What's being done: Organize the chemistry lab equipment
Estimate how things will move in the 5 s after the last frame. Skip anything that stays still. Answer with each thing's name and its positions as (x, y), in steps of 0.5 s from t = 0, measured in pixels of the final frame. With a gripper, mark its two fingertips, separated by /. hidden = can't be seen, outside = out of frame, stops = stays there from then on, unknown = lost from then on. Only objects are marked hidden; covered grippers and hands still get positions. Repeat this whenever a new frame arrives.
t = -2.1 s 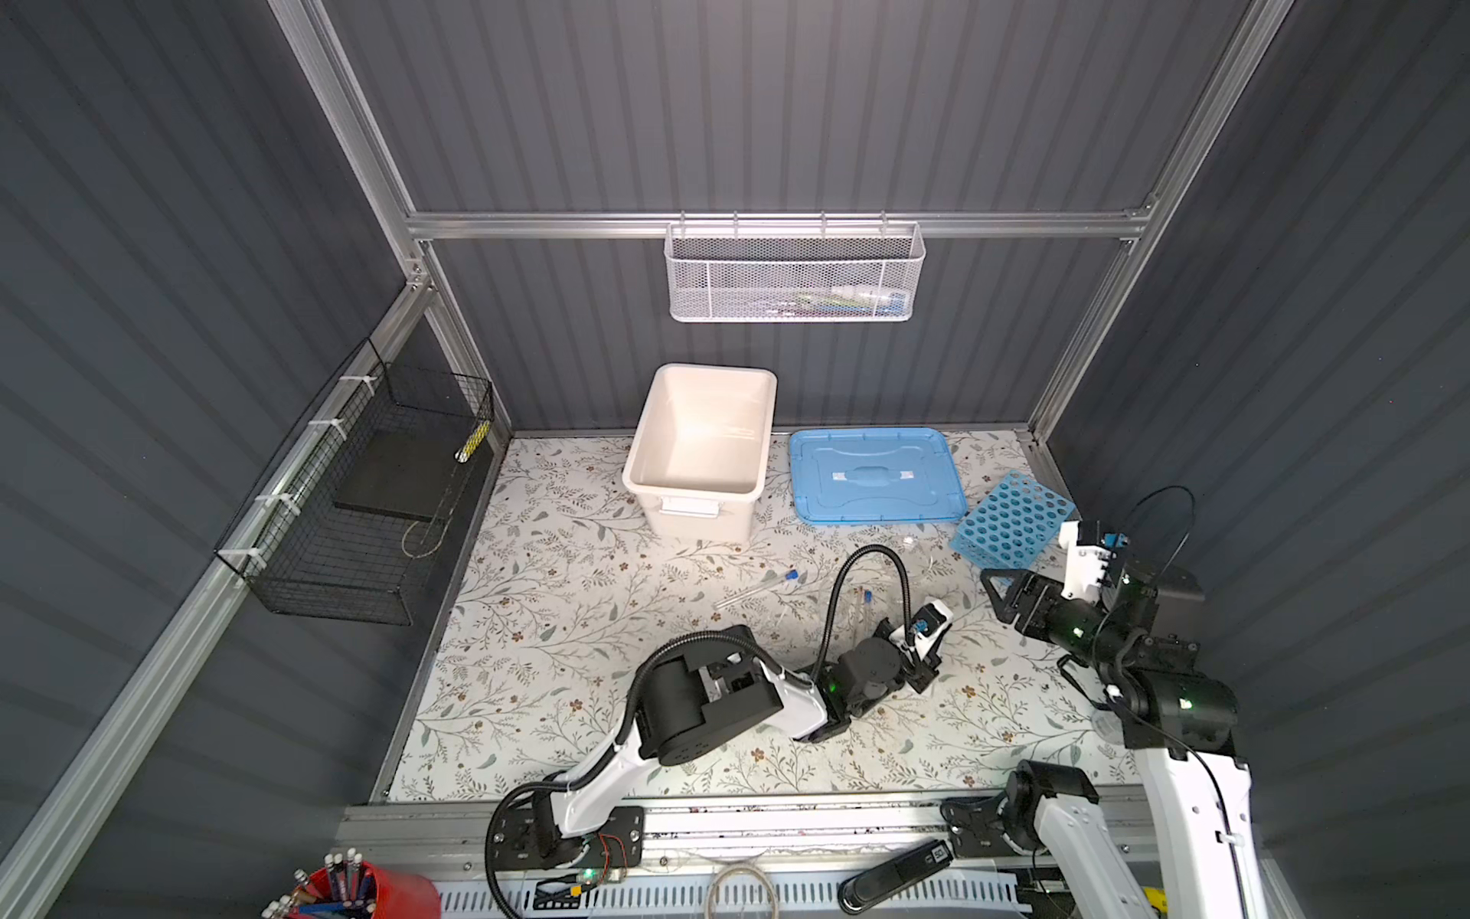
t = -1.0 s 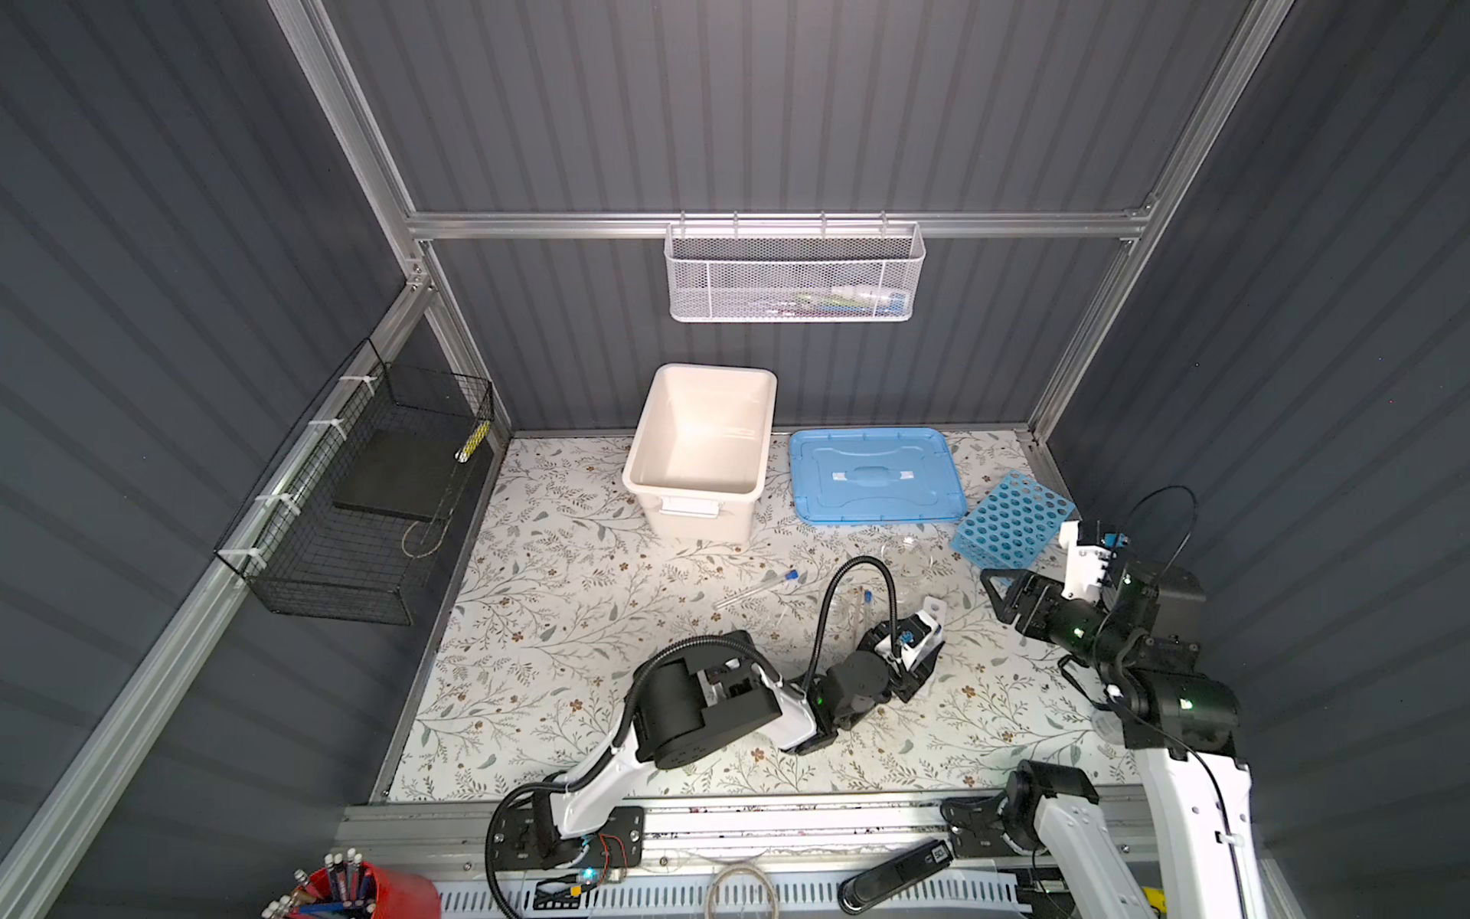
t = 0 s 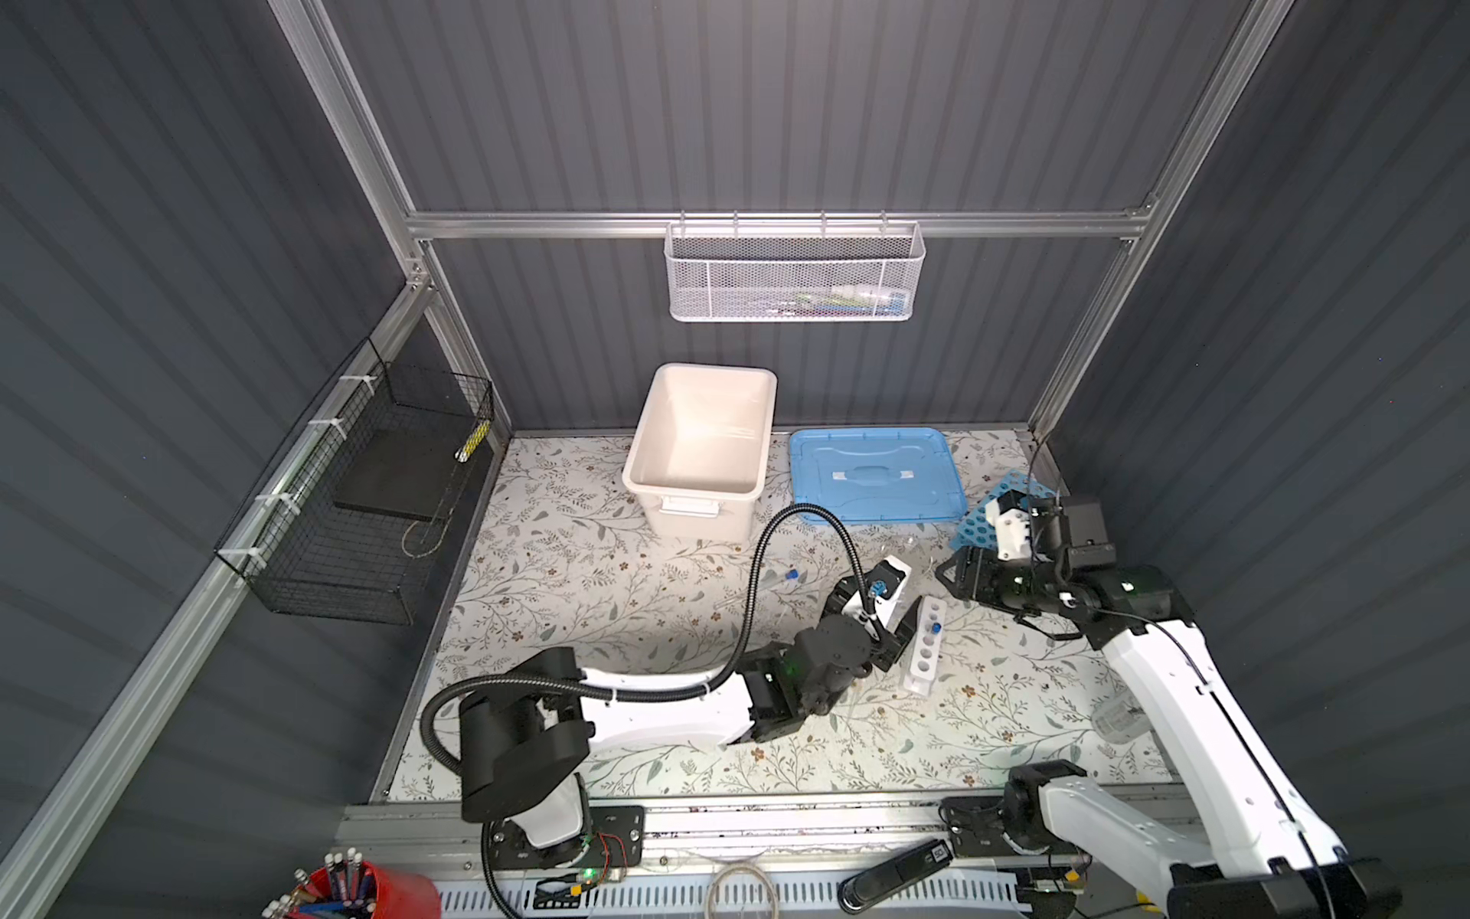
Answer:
robot's left gripper: (882, 574)/(920, 601) (809, 580)/(854, 601) (763, 586)/(811, 603) (753, 590)/(801, 605) stops
robot's right gripper: (940, 573)/(973, 584) (892, 581)/(920, 585) (862, 596)/(884, 598) (860, 608)/(877, 610) (861, 615)/(875, 616) (865, 606)/(878, 607) (864, 604)/(876, 605) (864, 603)/(874, 603) (863, 603)/(874, 604) (862, 599)/(869, 599) (865, 580)/(872, 581)

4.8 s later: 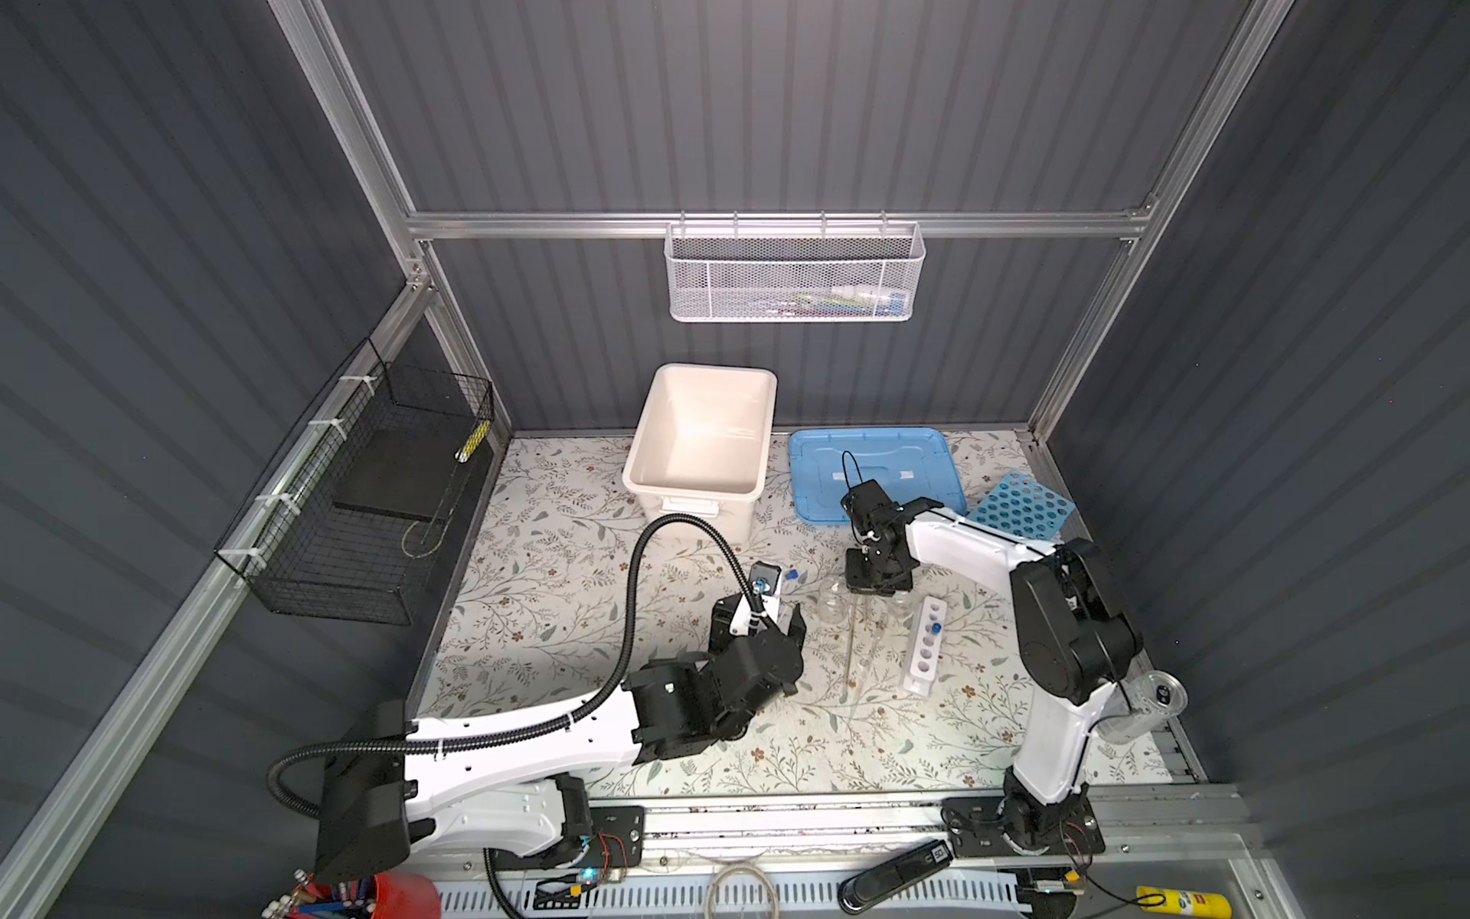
blue-capped test tube: (868, 600) (880, 587) hidden hidden (923, 616) (940, 628) (957, 639) (956, 637) (951, 632) (945, 626) (940, 622)
robot's left gripper: (749, 593)/(796, 607) (752, 595)/(798, 609) (780, 596)/(825, 614) (812, 592)/(855, 613) (805, 595)/(848, 617) (791, 602)/(833, 624) (782, 604)/(824, 626) stops
robot's right gripper: (862, 590)/(869, 590) (871, 567)/(878, 568) (901, 555)/(909, 556) (922, 574)/(930, 575) (918, 599)/(926, 600) (936, 625)/(944, 627) (954, 634)/(962, 637) (945, 635)/(953, 638) (933, 628)/(941, 630) stops

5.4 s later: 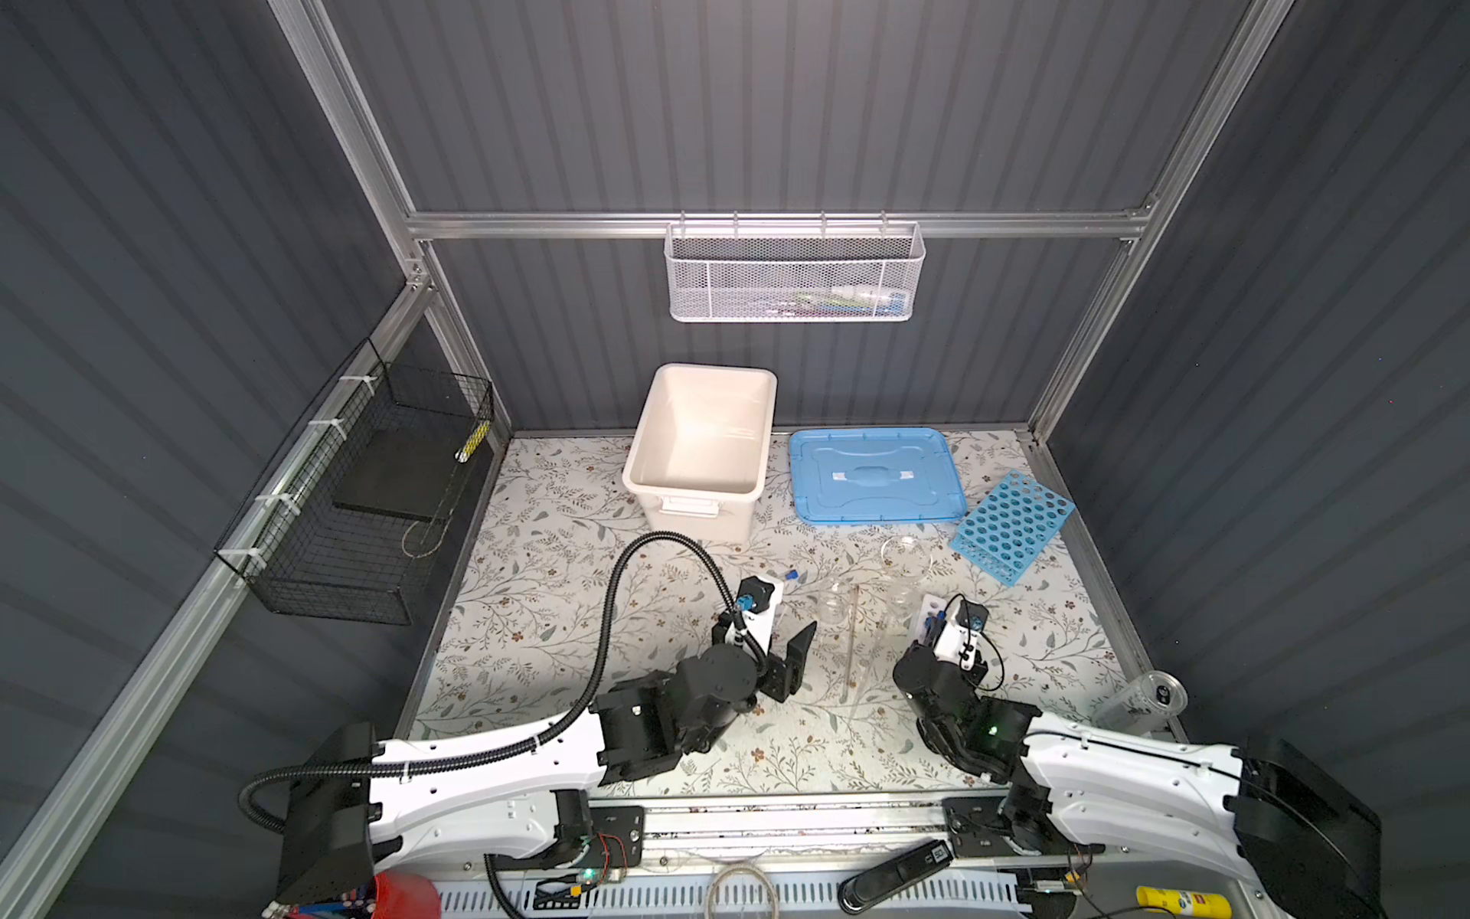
robot's left gripper: (772, 604)/(814, 625) (772, 604)/(815, 624) (771, 605)/(813, 626) (770, 605)/(812, 625) (772, 604)/(814, 624) (773, 605)/(815, 626) (777, 605)/(819, 627) (795, 600)/(837, 622) stops
robot's right gripper: (933, 619)/(941, 621) (930, 616)/(937, 618) (922, 627)/(931, 629) (918, 624)/(936, 628) (915, 619)/(949, 627) (916, 615)/(955, 624) (928, 618)/(966, 629) (921, 633)/(952, 644) (910, 643)/(944, 653) (901, 639)/(935, 647) (910, 640)/(932, 646)

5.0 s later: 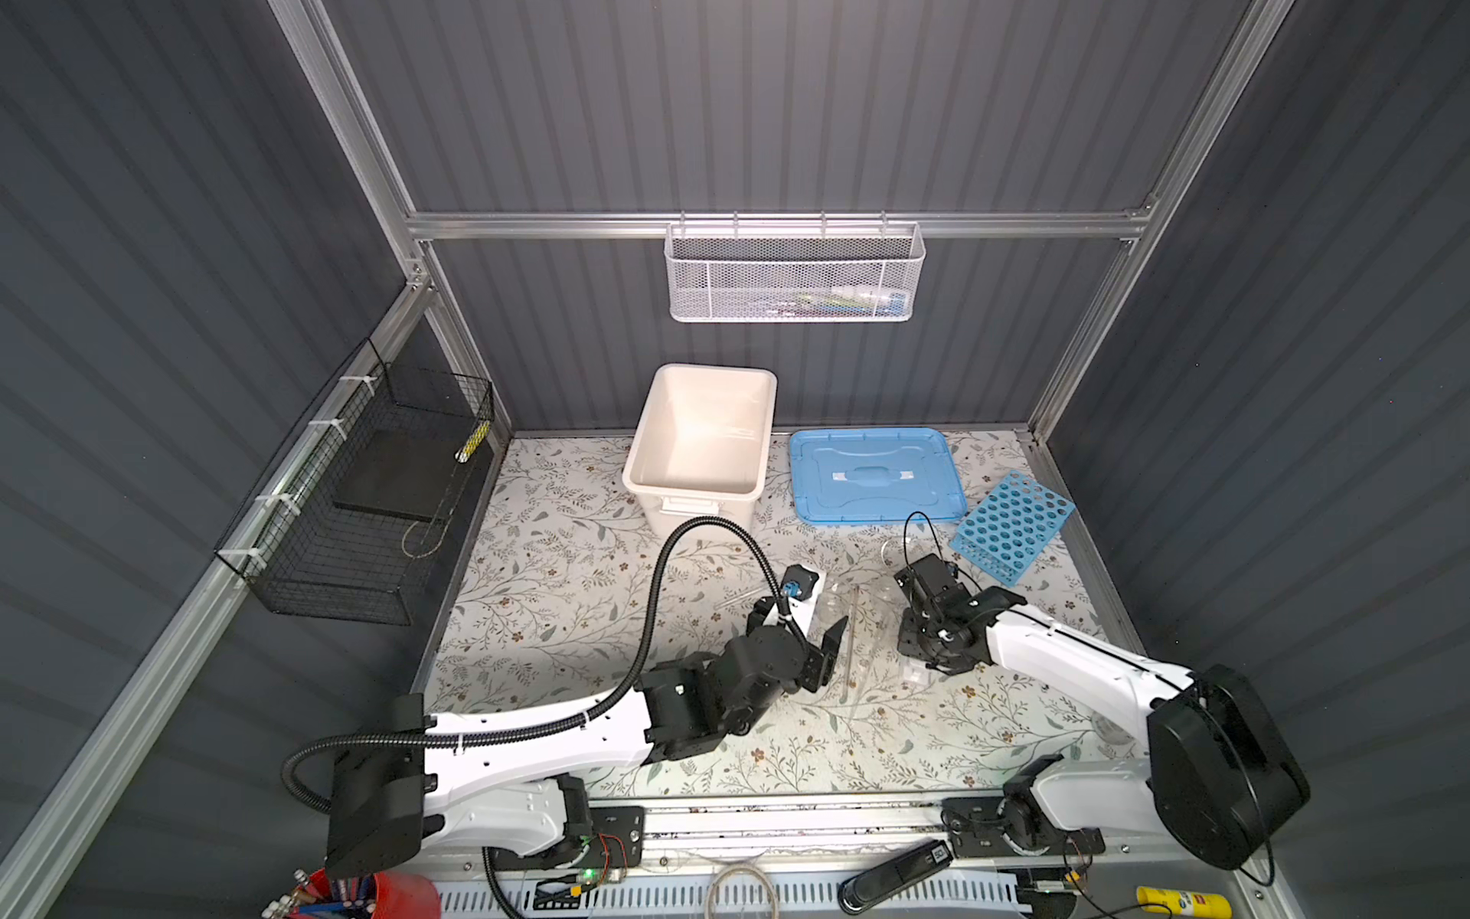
white test tube rack: (919, 636) (946, 643) hidden hidden hidden hidden (1013, 655) stops
robot's left gripper: (803, 597)/(845, 620) (801, 596)/(844, 619) (788, 594)/(831, 617) (784, 594)/(828, 617) (762, 599)/(807, 620) (725, 591)/(771, 606) (719, 588)/(762, 601) (733, 572)/(772, 586) (754, 571)/(786, 590) (762, 573)/(788, 593) (753, 578)/(776, 597)
robot's right gripper: (911, 639)/(933, 645) (939, 646)/(961, 656) (980, 649)/(1000, 665) (996, 649)/(1017, 670) (988, 650)/(1019, 681) (987, 635)/(1033, 683) (995, 635)/(1044, 688) (966, 582)/(1027, 620) (906, 566)/(967, 584) stops

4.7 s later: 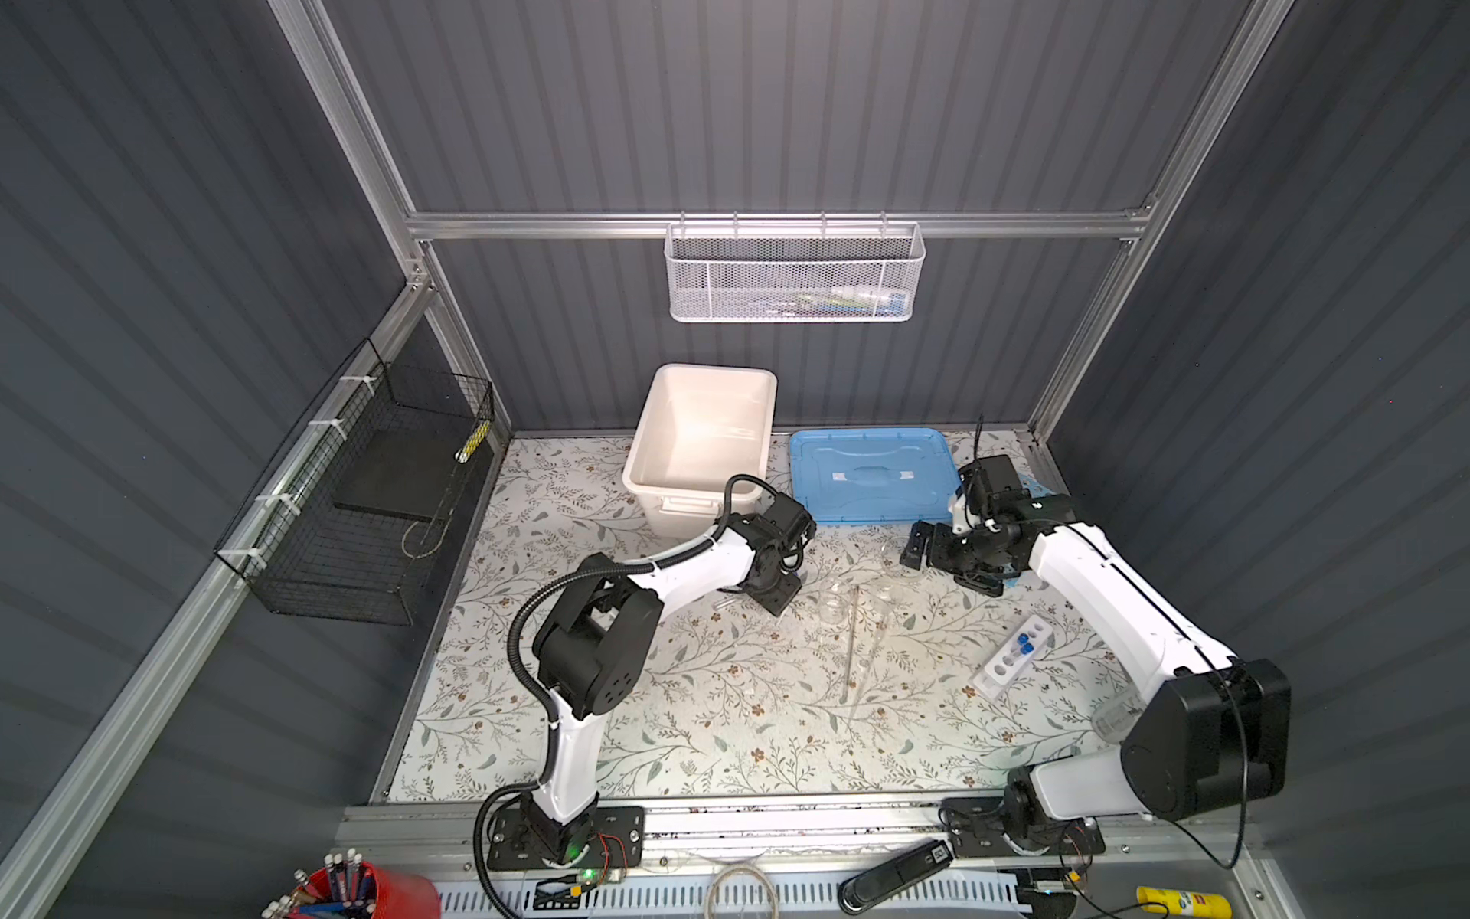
robot's left gripper: (759, 582)/(783, 601) (757, 571)/(780, 589) (757, 582)/(773, 597) (758, 585)/(770, 596) (759, 584)/(767, 591) (764, 582)/(771, 588) (775, 567)/(782, 572) (783, 546)/(791, 550) (800, 519)/(807, 524) stops
robot's right gripper: (902, 560)/(957, 580) (906, 564)/(960, 585) (911, 564)/(964, 587) (919, 561)/(972, 585) (919, 561)/(971, 585) (916, 562)/(967, 586) (903, 553)/(948, 579) (883, 514)/(913, 547) (840, 498)/(867, 525) (822, 487)/(844, 506) (814, 478)/(831, 493)

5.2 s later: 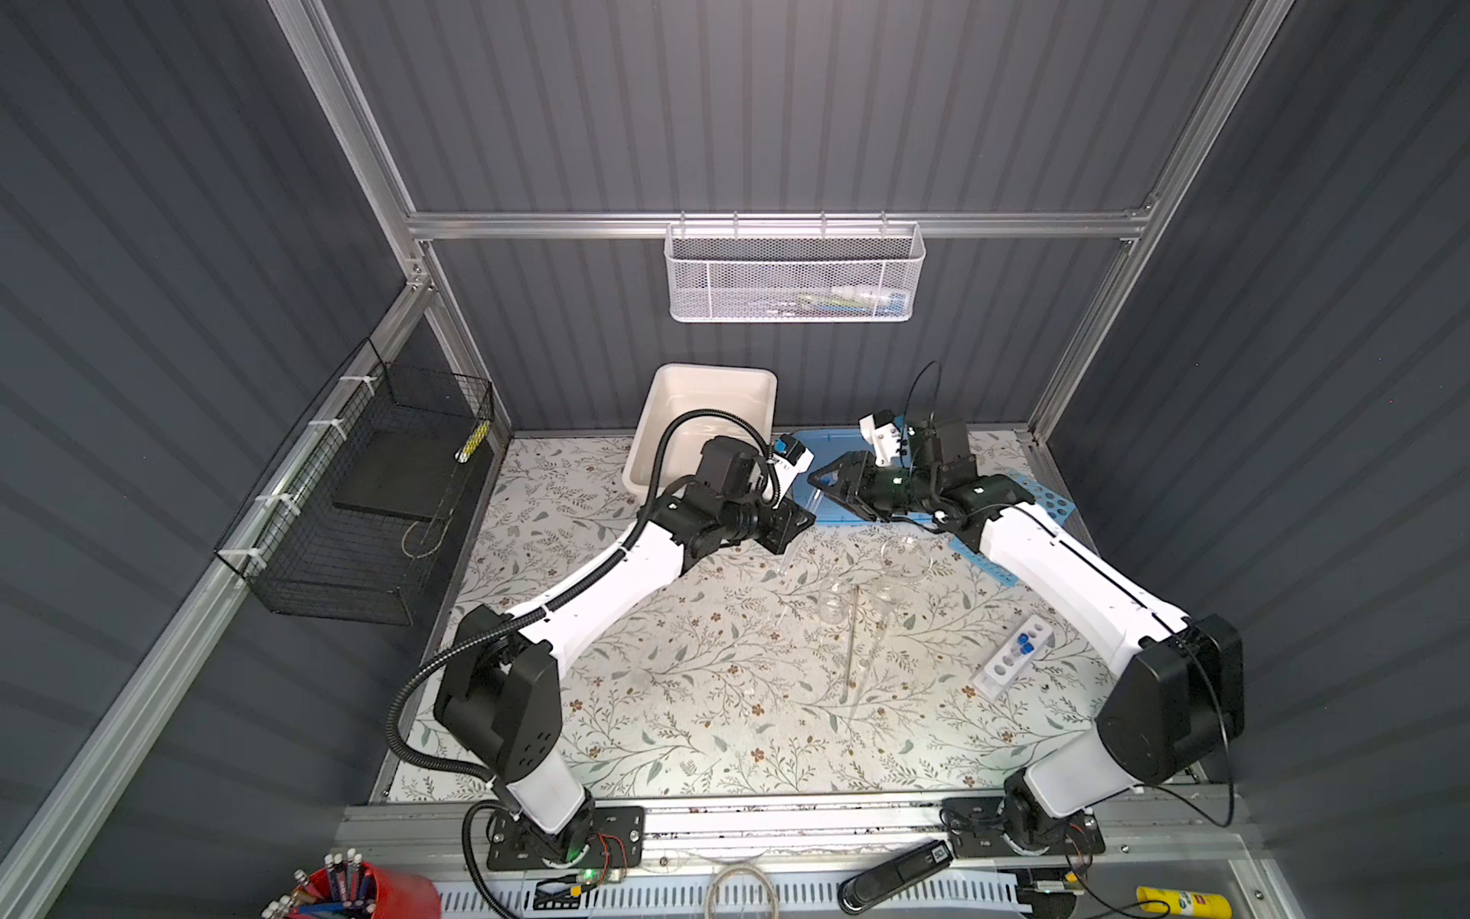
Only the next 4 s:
robot's left gripper: (807, 516)/(814, 520) (807, 514)/(815, 519) (808, 515)/(815, 519) (799, 508)/(827, 524) (777, 485)/(823, 508) (754, 487)/(805, 507) stops
robot's right gripper: (809, 479)/(824, 491) (808, 482)/(818, 490) (812, 486)/(818, 490) (833, 469)/(841, 471) (942, 456)/(952, 458) (1020, 454)/(1030, 457) (1038, 465)/(1048, 469) (1033, 478)/(1042, 482) (1027, 490)/(1036, 493)

